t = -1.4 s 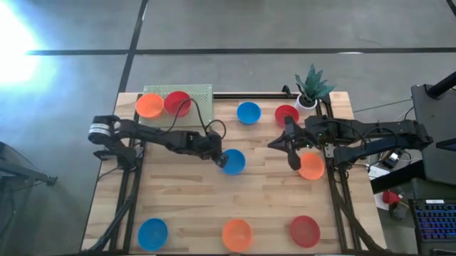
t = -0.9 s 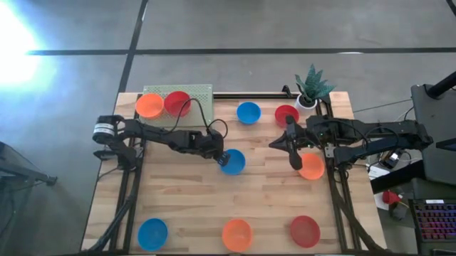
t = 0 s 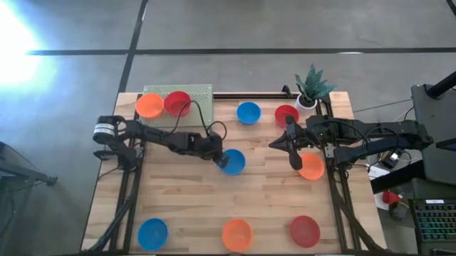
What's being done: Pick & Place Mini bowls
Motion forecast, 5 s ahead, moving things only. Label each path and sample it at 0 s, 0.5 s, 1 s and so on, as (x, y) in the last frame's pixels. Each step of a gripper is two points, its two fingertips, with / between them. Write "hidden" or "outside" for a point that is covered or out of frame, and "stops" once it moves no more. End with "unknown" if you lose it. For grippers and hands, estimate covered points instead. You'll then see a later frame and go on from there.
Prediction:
blue mini bowl: (232, 161) (231, 164) (229, 166) (224, 156) (214, 129) (207, 110) (205, 104) (203, 101) stops
robot's left gripper: (223, 154)/(224, 155) (223, 156)/(224, 158) (223, 162)/(223, 162) (220, 157)/(220, 157) (210, 129)/(210, 129) (196, 95)/(196, 95) (197, 93)/(197, 93) (194, 94)/(194, 94) stops

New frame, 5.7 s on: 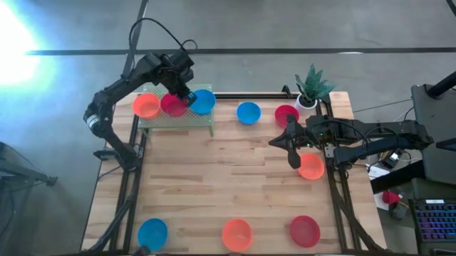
blue mini bowl: (152, 234) (152, 234) (152, 234) (152, 234) (152, 234) (152, 234) (153, 234) (153, 234) (156, 235) (167, 213) (180, 165)
robot's left gripper: (183, 94)/(185, 96) (174, 121)/(176, 124) (167, 163)/(166, 166) (166, 201)/(165, 205) (162, 216)/(160, 219) (159, 223)/(158, 226) (161, 219)/(160, 222) (162, 221)/(161, 224) (163, 225)/(163, 225) (170, 204)/(170, 204) (176, 158)/(176, 158)

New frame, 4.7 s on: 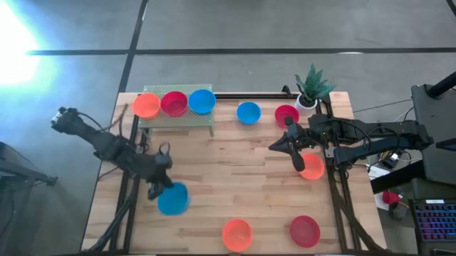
blue mini bowl: (173, 198) (184, 142) (195, 114) (201, 100) stops
robot's left gripper: (173, 186)/(173, 186) (178, 136)/(178, 136) (185, 101)/(185, 101) (191, 93)/(191, 93) (191, 93)/(191, 93) (190, 93)/(192, 94) (190, 83)/(193, 84) (194, 89)/(194, 89) (194, 88)/(194, 88) (192, 89)/(192, 89) (187, 107)/(187, 107)
robot's right gripper: (269, 148)/(269, 148) (268, 148)/(268, 148) (268, 145)/(268, 145) (267, 144)/(267, 144) (267, 144)/(267, 144) (267, 144)/(267, 144) (267, 144)/(267, 144) (267, 144)/(267, 144) (267, 144)/(267, 144) (268, 129)/(268, 129) (269, 125)/(269, 125)

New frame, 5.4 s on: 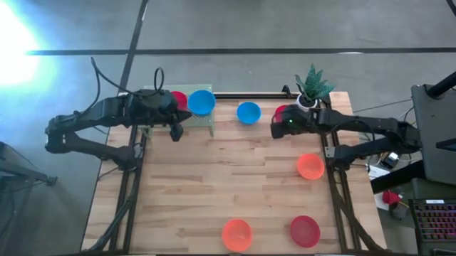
red mini bowl: (286, 116) (286, 116) (286, 116) (286, 116) (292, 121) (273, 123) (253, 125) (239, 125) (235, 125) stops
robot's left gripper: (190, 114)/(190, 114) (191, 113)/(191, 113) (191, 114)/(191, 114) (191, 114)/(191, 114) (191, 114)/(191, 114) (192, 115)/(192, 115) (198, 124)/(199, 128) (215, 124)/(216, 128) (221, 124)/(222, 128) (219, 119)/(221, 122) (221, 119)/(224, 122)
robot's right gripper: (279, 127)/(279, 127) (280, 128)/(282, 128) (278, 124)/(283, 122) (278, 129)/(283, 127) (280, 130)/(280, 130) (264, 135)/(264, 135) (249, 144)/(249, 144) (240, 141)/(240, 141) stops

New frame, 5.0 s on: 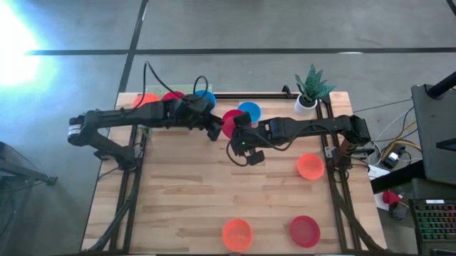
red mini bowl: (235, 124) (237, 125) (237, 126) (236, 127) (235, 127) (231, 120) (223, 111) (199, 98) (190, 99) (180, 99) (175, 101)
robot's left gripper: (221, 119)/(224, 122) (225, 120)/(227, 122) (225, 121)/(226, 121) (225, 121)/(225, 121) (224, 119)/(224, 119) (222, 114)/(222, 114) (213, 103)/(213, 103) (183, 87)/(183, 87) (163, 86)/(163, 86) (162, 91)/(162, 91) (164, 93)/(164, 93)
robot's right gripper: (238, 139)/(238, 139) (238, 140)/(238, 140) (237, 140)/(237, 140) (237, 140)/(237, 139) (238, 142)/(236, 136) (236, 139)/(235, 131) (241, 132)/(241, 125) (249, 126)/(250, 118) (252, 124)/(253, 116) stops

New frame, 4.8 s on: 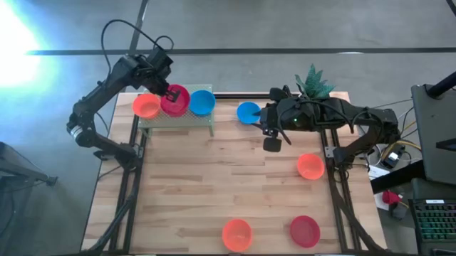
robot's left gripper: (164, 91)/(164, 91) (165, 94)/(165, 94) (163, 95)/(165, 96) (162, 92)/(165, 93) (163, 97)/(163, 97) (164, 97)/(164, 97) (172, 107)/(172, 107) (174, 105)/(174, 105) (170, 99)/(170, 99) (168, 92)/(168, 92) (163, 94)/(163, 94)

